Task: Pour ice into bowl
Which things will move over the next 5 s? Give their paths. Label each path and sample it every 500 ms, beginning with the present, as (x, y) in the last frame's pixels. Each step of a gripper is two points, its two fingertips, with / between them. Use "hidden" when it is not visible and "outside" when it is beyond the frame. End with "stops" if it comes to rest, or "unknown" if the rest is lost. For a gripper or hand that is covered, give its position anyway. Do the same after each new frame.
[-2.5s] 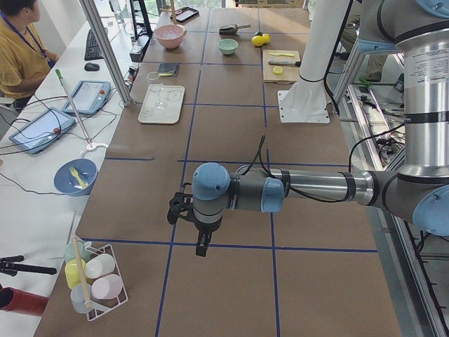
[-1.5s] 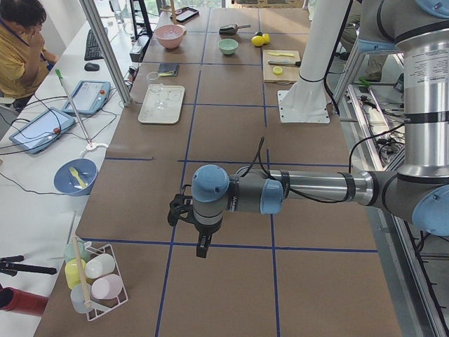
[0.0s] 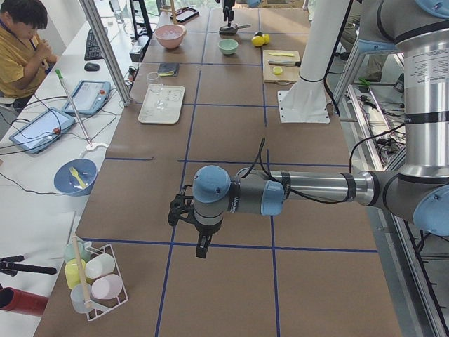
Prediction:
green bowl: (228, 46) (228, 46) (228, 46) (227, 47) (227, 49) (226, 64) (224, 88) (222, 111) (222, 122) (222, 127) (222, 127)
robot's right gripper: (229, 25)/(225, 21) (230, 40)/(227, 35) (226, 45)/(224, 42) (224, 44)/(224, 44) (223, 46)/(223, 45) (222, 59)/(222, 59) (225, 79)/(225, 79) (221, 107)/(221, 106) (222, 117)/(222, 116) (219, 120)/(219, 117) (210, 103)/(211, 95)

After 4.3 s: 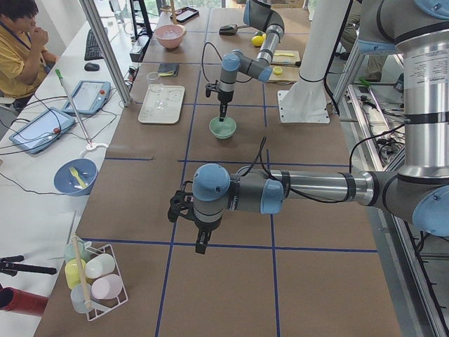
robot's left gripper: (202, 248)/(210, 222) (202, 247)/(210, 221) (193, 239)/(202, 214) (173, 221)/(189, 201) (155, 194)/(174, 177) (172, 183)/(187, 166) (202, 192)/(210, 173) (218, 198)/(221, 179) (217, 204)/(219, 186) (212, 202)/(215, 185) (209, 201)/(213, 186)
robot's right gripper: (221, 119)/(221, 119) (215, 115)/(216, 109) (207, 82)/(206, 74) (202, 51)/(198, 44) (205, 22)/(200, 16) (216, 12)/(212, 6) (219, 11)/(215, 6) stops

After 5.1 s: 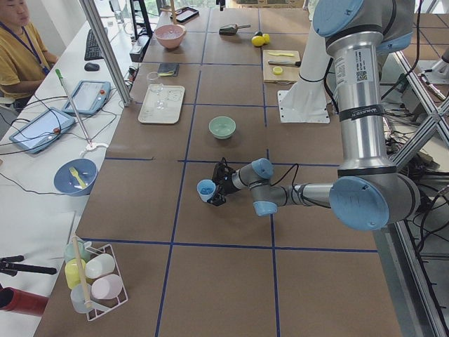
light blue cup: (206, 190) (205, 190) (204, 189) (198, 177) (192, 163) (185, 144) (190, 134) (196, 127) (202, 122) (205, 120) (206, 120)
robot's left gripper: (208, 202)/(212, 186) (205, 203)/(208, 188) (203, 201)/(206, 187) (200, 194)/(204, 183) (187, 169)/(196, 163) (178, 150)/(188, 147) (184, 137)/(193, 138) (192, 129)/(199, 132) (197, 121)/(203, 129) (199, 115)/(203, 127) (201, 114)/(204, 127)

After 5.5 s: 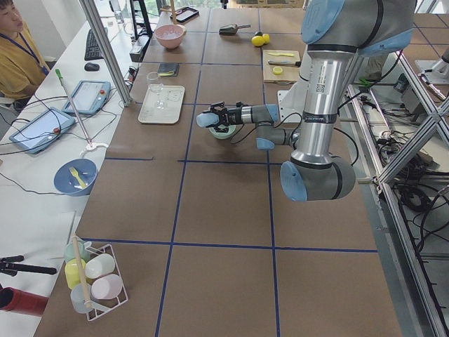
light blue cup: (208, 119) (208, 119) (208, 119) (208, 117) (208, 115) (208, 112) (210, 109) (211, 108) (209, 112) (207, 127) (206, 147)
robot's left gripper: (203, 113)/(206, 126) (204, 113)/(206, 126) (204, 112)/(205, 126) (204, 112)/(206, 125) (205, 110)/(206, 124) (205, 106)/(207, 119) (206, 108)/(210, 117) (206, 109)/(212, 108) (205, 112)/(210, 106) (206, 122)/(212, 115) (200, 155)/(206, 144)

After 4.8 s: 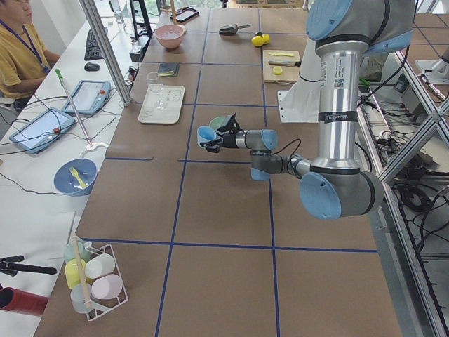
light blue cup: (206, 137) (206, 167) (207, 178) (208, 187) (210, 193) stops
robot's left gripper: (201, 142)/(208, 132) (203, 178)/(207, 167) (206, 199)/(209, 187) (206, 200)/(209, 188) (207, 202)/(210, 189) (208, 203)/(212, 186) (206, 201)/(212, 184) (191, 196)/(200, 180) (172, 197)/(185, 183) (157, 219)/(173, 203) (179, 245)/(187, 220)
robot's right gripper: (225, 8)/(223, 2) (225, 8)/(223, 2) (225, 8)/(223, 2) (225, 8)/(223, 2) (226, 8)/(223, 2) (226, 8)/(223, 2) (226, 8)/(223, 2) (225, 7)/(223, 2) (225, 7)/(222, 1) (222, 6)/(220, 1) (219, 15)/(215, 11)

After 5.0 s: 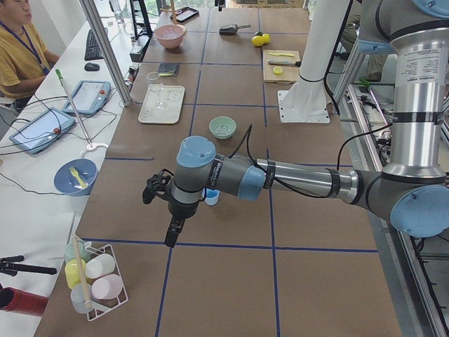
robot's left gripper: (176, 245)/(185, 221) (194, 239)/(198, 213) (191, 236)/(196, 210) (188, 234)/(194, 208) stops
robot's right gripper: (219, 14)/(215, 9) (218, 36)/(213, 32) (220, 64)/(217, 58) (218, 96)/(217, 89) (219, 114)/(219, 104) (222, 118)/(221, 111) (223, 119)/(222, 112) (224, 120)/(223, 116) stops

